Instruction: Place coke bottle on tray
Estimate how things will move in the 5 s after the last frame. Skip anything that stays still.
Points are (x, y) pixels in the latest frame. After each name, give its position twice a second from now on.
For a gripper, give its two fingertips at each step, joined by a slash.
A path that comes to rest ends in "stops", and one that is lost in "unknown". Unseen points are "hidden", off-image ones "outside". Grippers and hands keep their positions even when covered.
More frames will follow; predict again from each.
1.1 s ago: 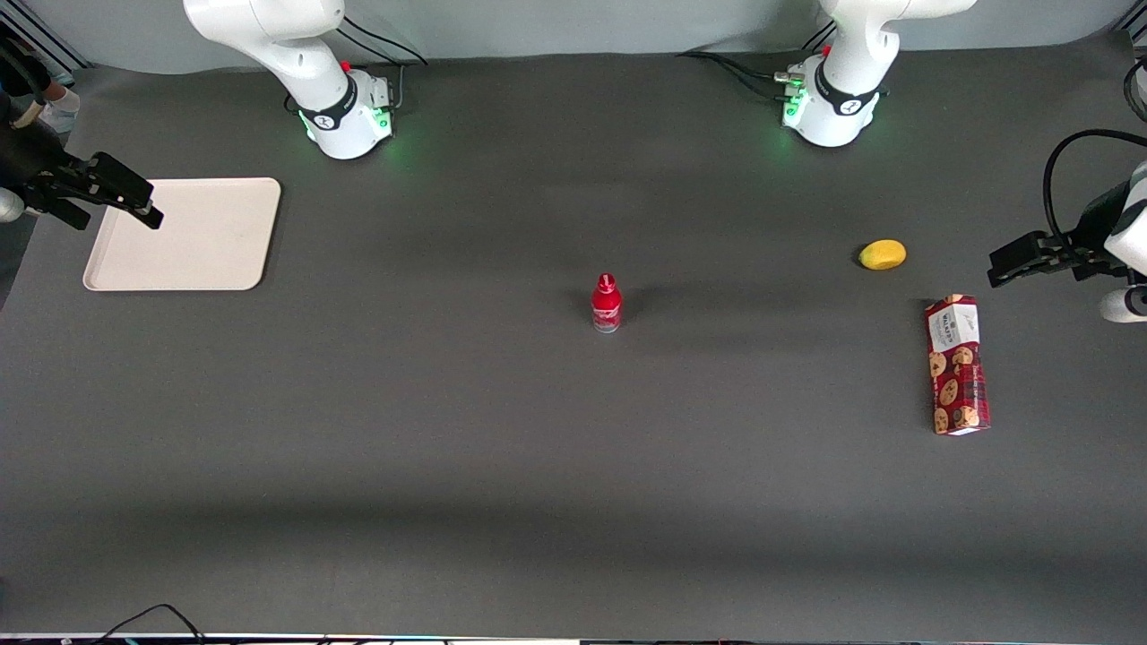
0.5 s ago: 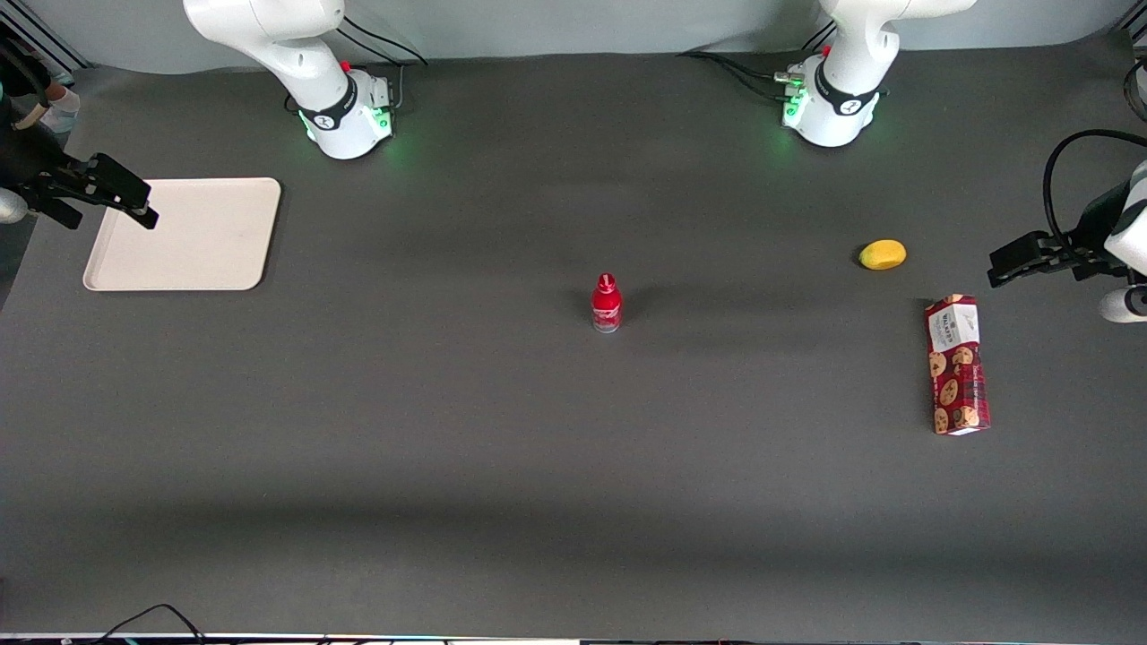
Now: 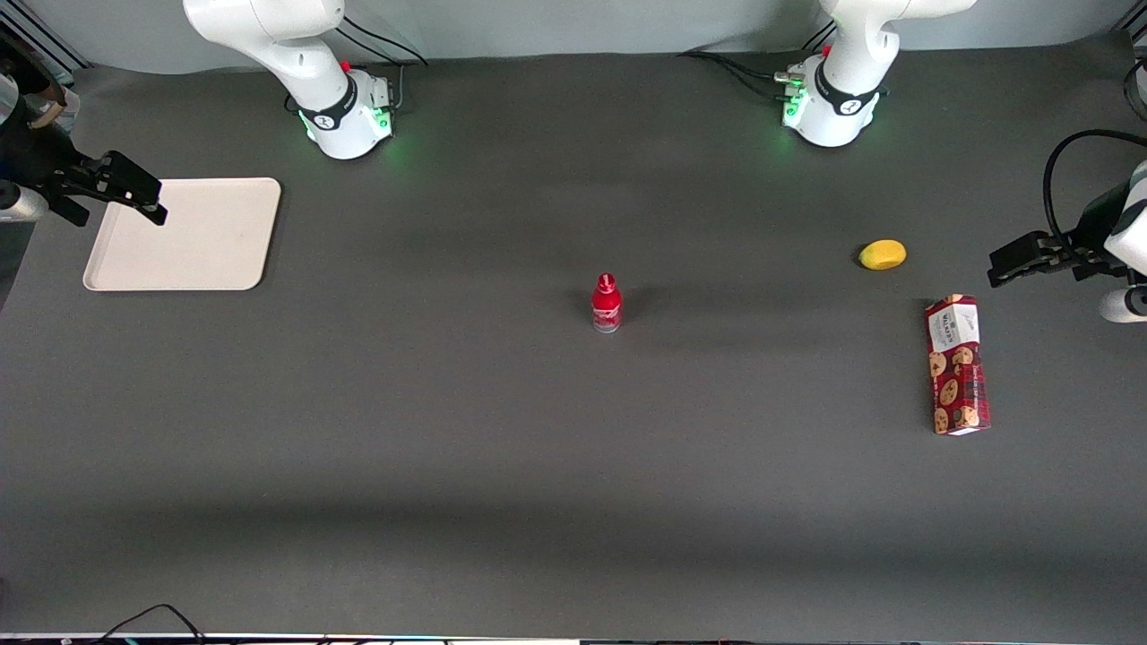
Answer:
red coke bottle: (606, 303) (606, 303) (606, 303) (606, 303) (606, 303) (606, 303) (606, 303) (606, 302) (600, 296) (529, 258) (339, 165)
gripper: (90, 221)/(161, 219) (113, 218)/(185, 213) (225, 191)/(299, 185) (415, 214)/(482, 222) (540, 261)/(596, 279) (575, 278)/(623, 298) (582, 277)/(627, 295) (596, 284)/(613, 292) (595, 281)/(611, 287) (529, 236)/(550, 241) (321, 124)/(349, 125)

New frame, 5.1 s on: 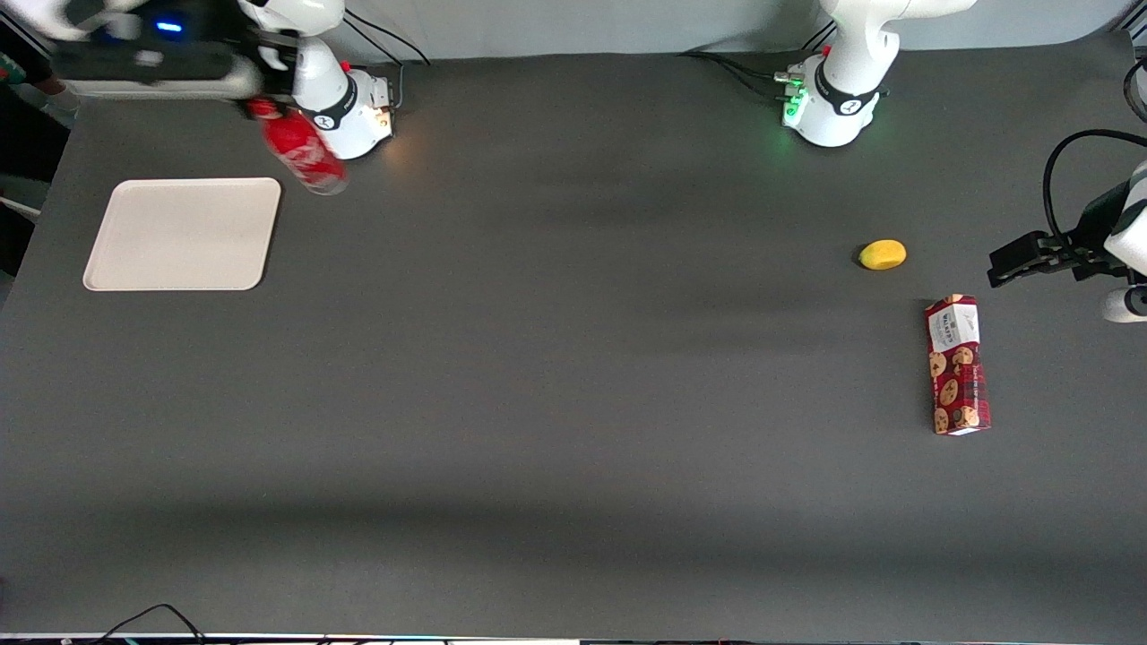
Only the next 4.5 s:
red coke bottle: (298, 145) (86, 149) (102, 212) (110, 243) stops
gripper: (259, 112)/(287, 112) (13, 120)/(43, 117) (36, 211)/(59, 206) (71, 237)/(89, 232) (60, 218)/(78, 212) (59, 214)/(76, 209) (61, 219)/(89, 211) (42, 227)/(93, 208) outside/(39, 189) (17, 167)/(97, 148)

